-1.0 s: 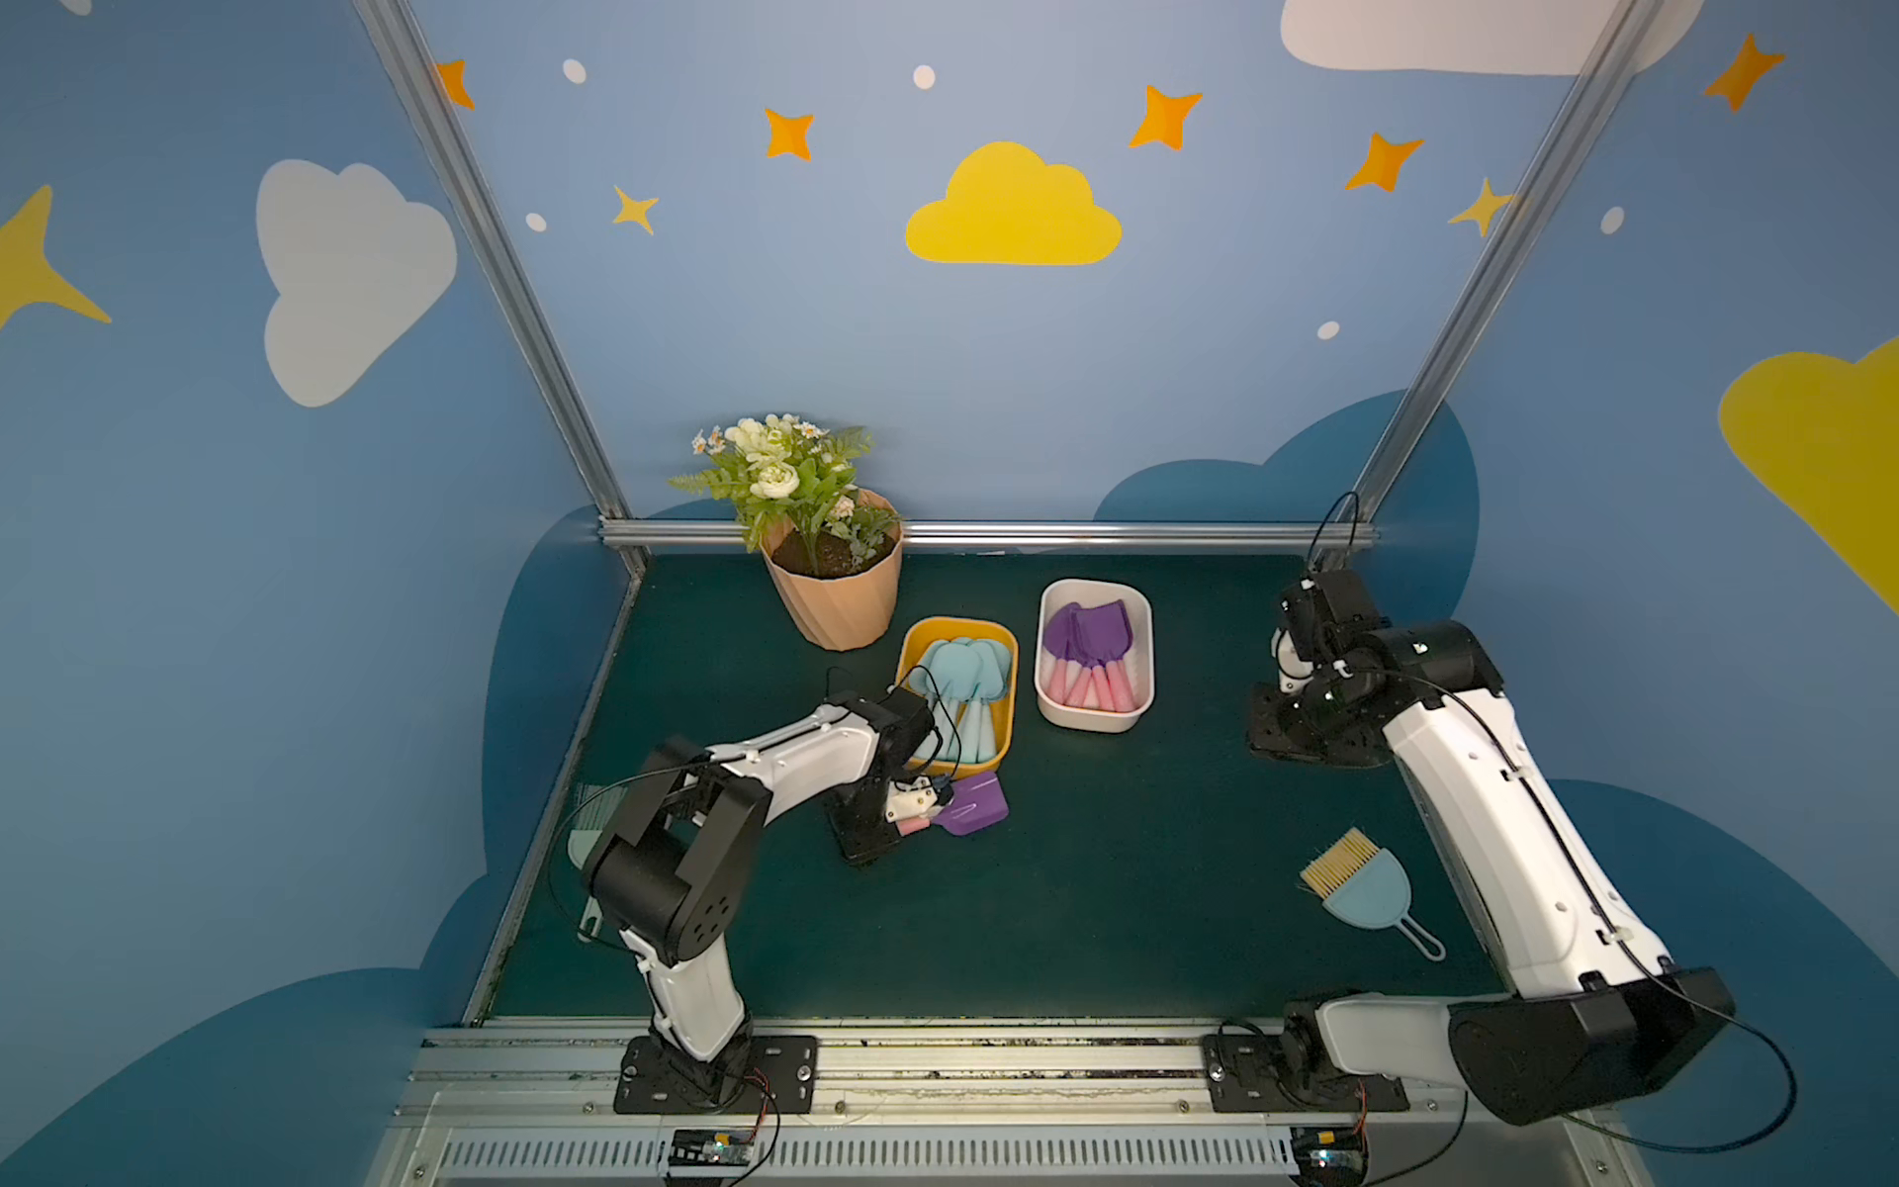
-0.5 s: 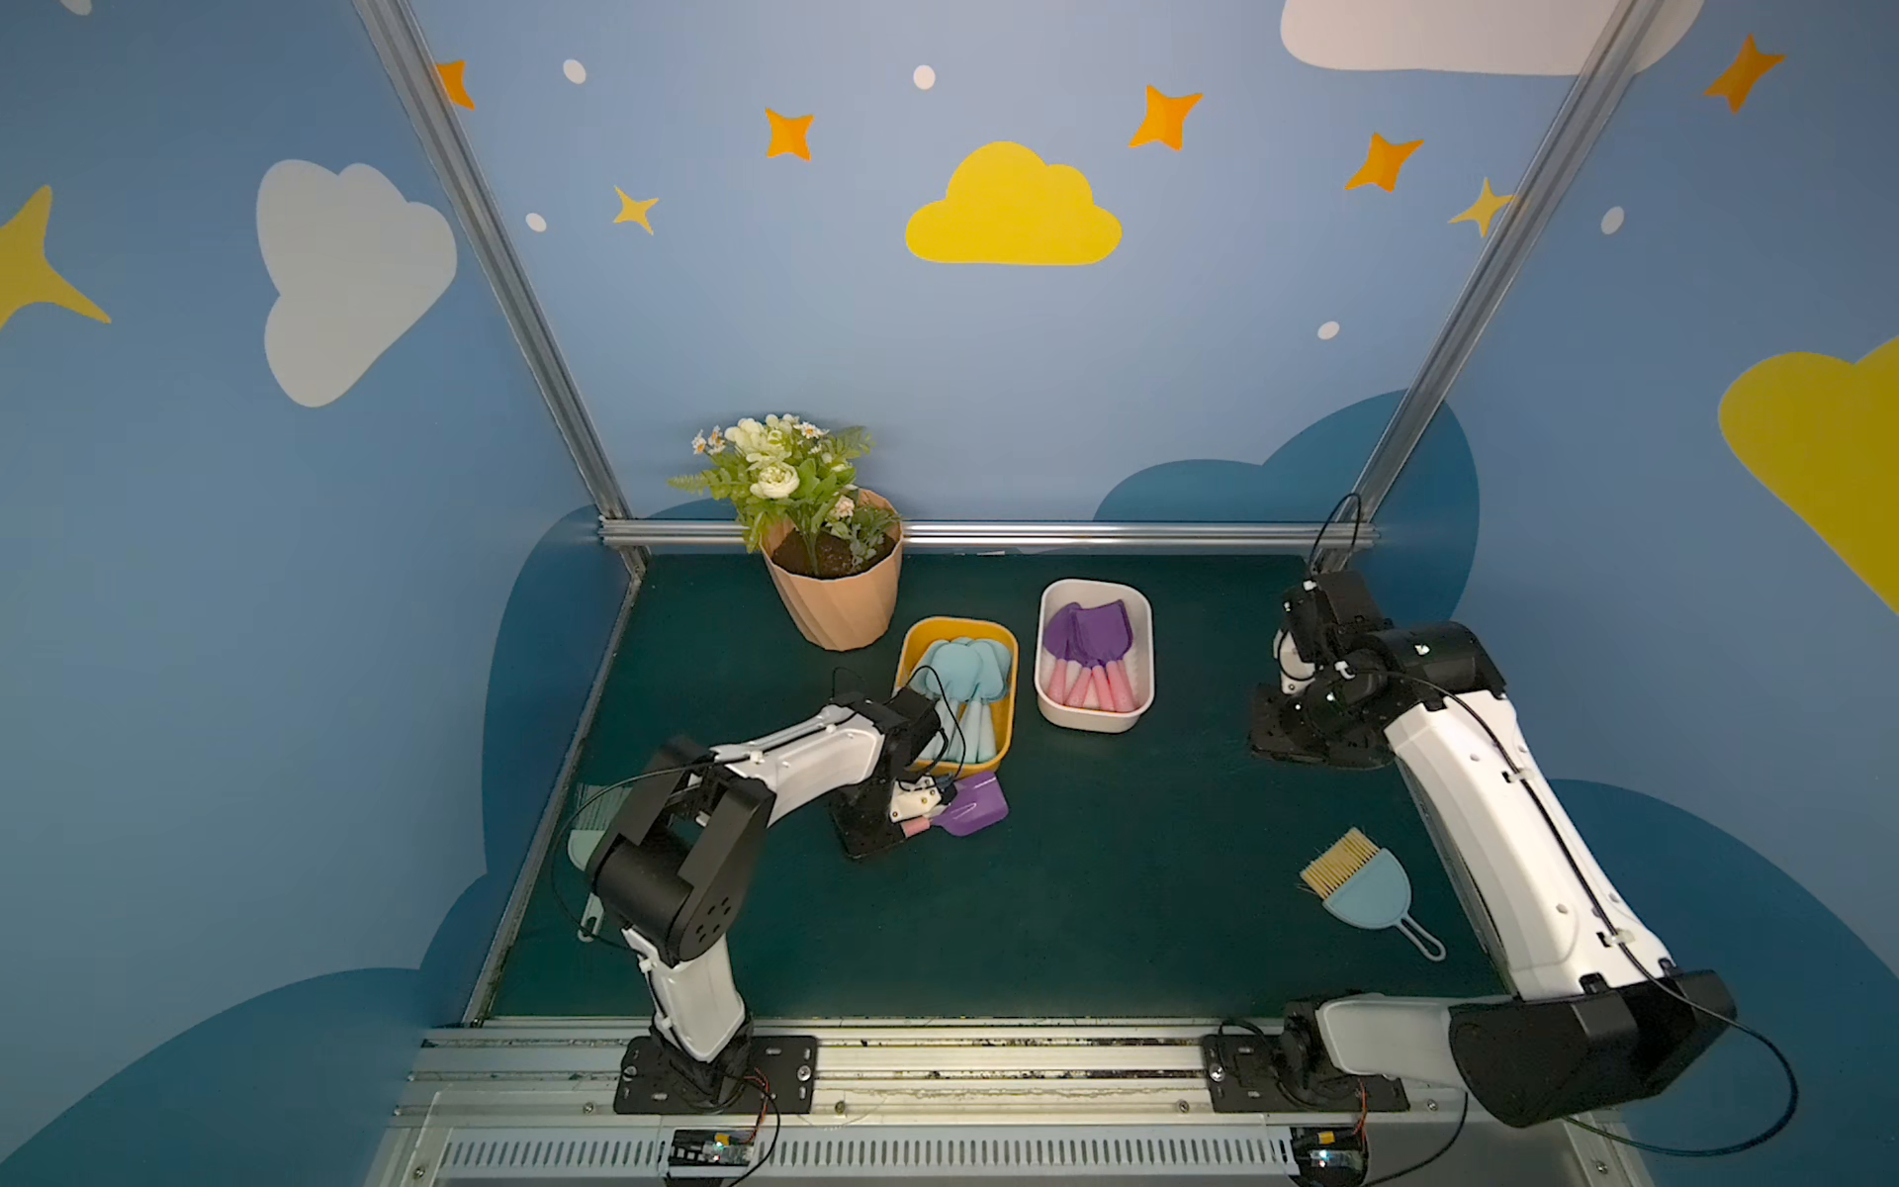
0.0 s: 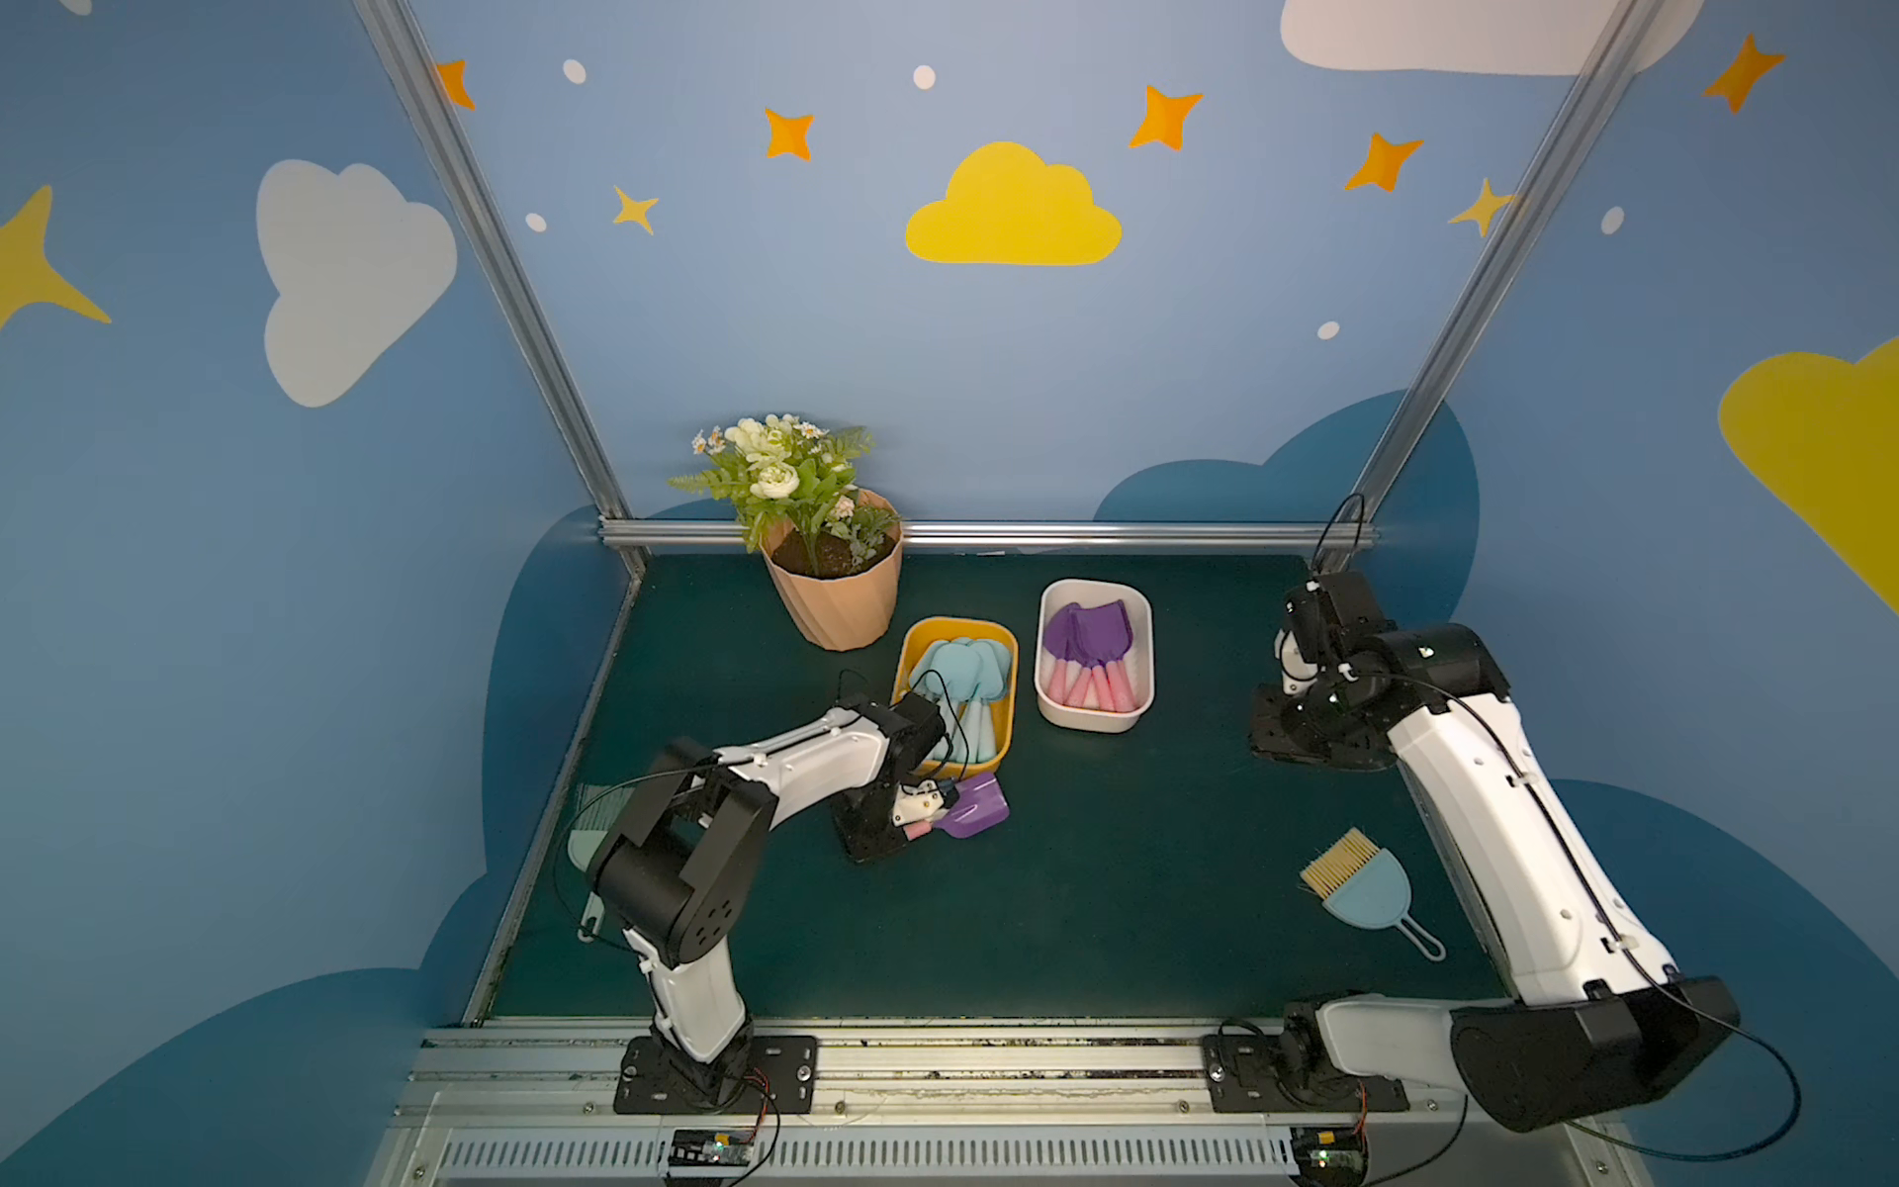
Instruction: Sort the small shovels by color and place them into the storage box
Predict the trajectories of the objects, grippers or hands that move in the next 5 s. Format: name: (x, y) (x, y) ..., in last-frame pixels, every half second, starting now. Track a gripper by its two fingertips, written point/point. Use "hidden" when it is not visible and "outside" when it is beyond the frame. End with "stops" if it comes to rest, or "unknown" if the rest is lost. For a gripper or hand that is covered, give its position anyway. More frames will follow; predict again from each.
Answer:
purple shovel with pink handle: (955, 810) (962, 824) (969, 837) (978, 845) (988, 852) (999, 828) (1010, 804) (1089, 671) (1119, 608) (1106, 578) (1086, 582)
robot's left gripper: (866, 854)/(868, 858) (873, 867)/(875, 870) (889, 877)/(892, 881) (898, 917)/(901, 920) (897, 916)/(904, 927) (899, 919)/(902, 923) (919, 888)/(922, 892) (1006, 786)/(1011, 789) (1072, 708)/(1078, 710) (1091, 671)/(1096, 672) (1073, 673)/(1078, 673)

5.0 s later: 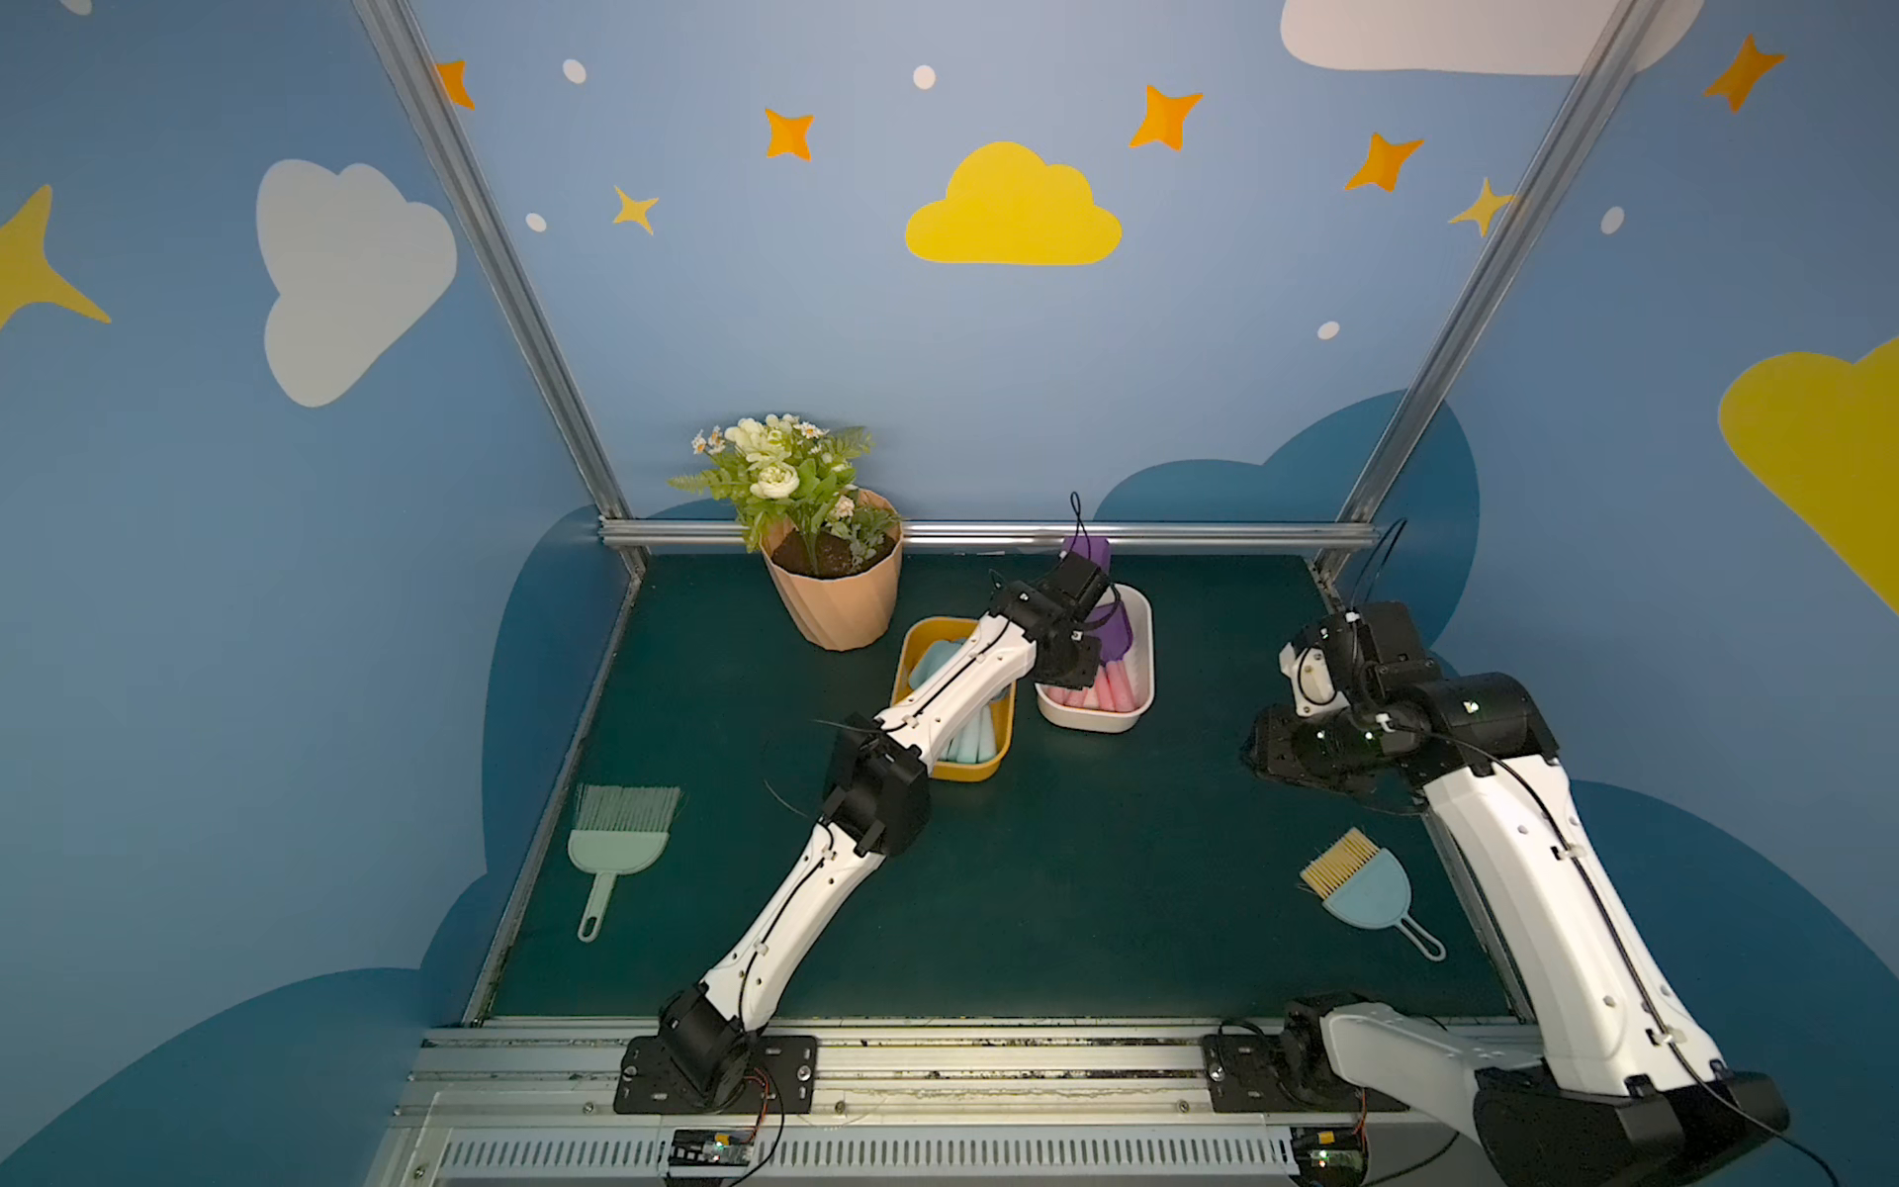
purple shovel with pink handle: (1086, 582) (1094, 596) (1095, 607) (1100, 630) (1102, 640) stops
robot's left gripper: (1073, 673)/(1078, 673) (1080, 689)/(1084, 689) (1078, 697)/(1082, 697) (1078, 695)/(1085, 695) (1077, 694)/(1085, 695) (1069, 687)/(1095, 691) (1027, 590)/(1066, 605) (722, 668)/(789, 667) (686, 767)/(748, 749) (693, 770)/(750, 751) (729, 733)/(790, 726)
robot's right gripper: (1244, 755)/(1281, 762) (1241, 756)/(1279, 763) (1241, 763)/(1279, 769) (1243, 762)/(1280, 769) (1244, 762)/(1282, 769) (1250, 755)/(1288, 762) (1263, 727)/(1302, 734) (1244, 725)/(1290, 730) (1227, 731)/(1284, 733) (1214, 718)/(1280, 721) (1216, 720)/(1287, 725)

